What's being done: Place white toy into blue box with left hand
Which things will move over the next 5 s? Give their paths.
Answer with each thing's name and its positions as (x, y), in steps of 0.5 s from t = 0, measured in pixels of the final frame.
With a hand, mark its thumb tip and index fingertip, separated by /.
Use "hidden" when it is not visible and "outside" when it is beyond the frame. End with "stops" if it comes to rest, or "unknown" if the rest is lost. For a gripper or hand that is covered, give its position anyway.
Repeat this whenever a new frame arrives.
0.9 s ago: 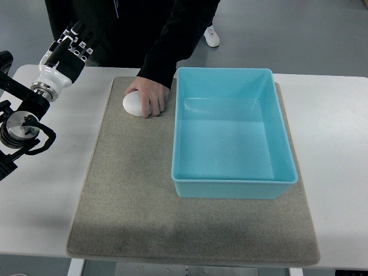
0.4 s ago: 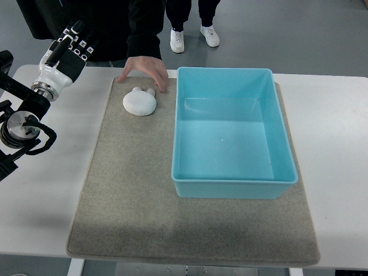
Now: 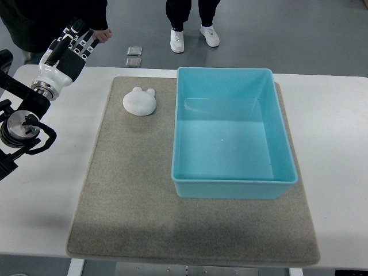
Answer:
white bunny plush toy: (140, 102) (140, 102) (140, 102) (140, 102) (140, 102) (140, 102) (140, 102) (140, 102) (140, 103) (139, 103) (136, 82)
black and white robot hand: (69, 38)/(75, 18) (68, 37)/(74, 17) (71, 39)/(77, 18) (70, 31)/(81, 3) (96, 63)/(106, 26) (126, 101)/(133, 55) (135, 112)/(148, 70) (141, 119)/(158, 83) (139, 117)/(154, 91) (137, 115)/(149, 95) (135, 92)/(143, 74)
human hand: (94, 39)/(103, 42) (16, 7)/(19, 17) outside outside outside outside outside outside outside outside outside

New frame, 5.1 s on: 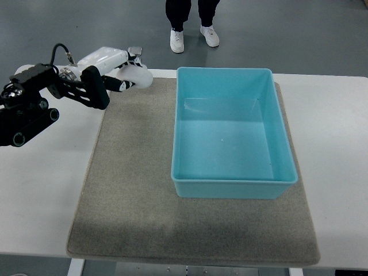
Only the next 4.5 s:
white bunny plush toy: (135, 75) (200, 90) (222, 128) (229, 155) (232, 163) stops
black and white robot hand: (135, 85)/(142, 67) (194, 101)/(210, 81) (210, 137)/(239, 110) (211, 163)/(254, 125) (211, 124)/(230, 65) (148, 66)/(153, 30) (114, 48)/(117, 26) (101, 49)/(105, 32) (88, 50)/(93, 37) (81, 42)/(86, 28)

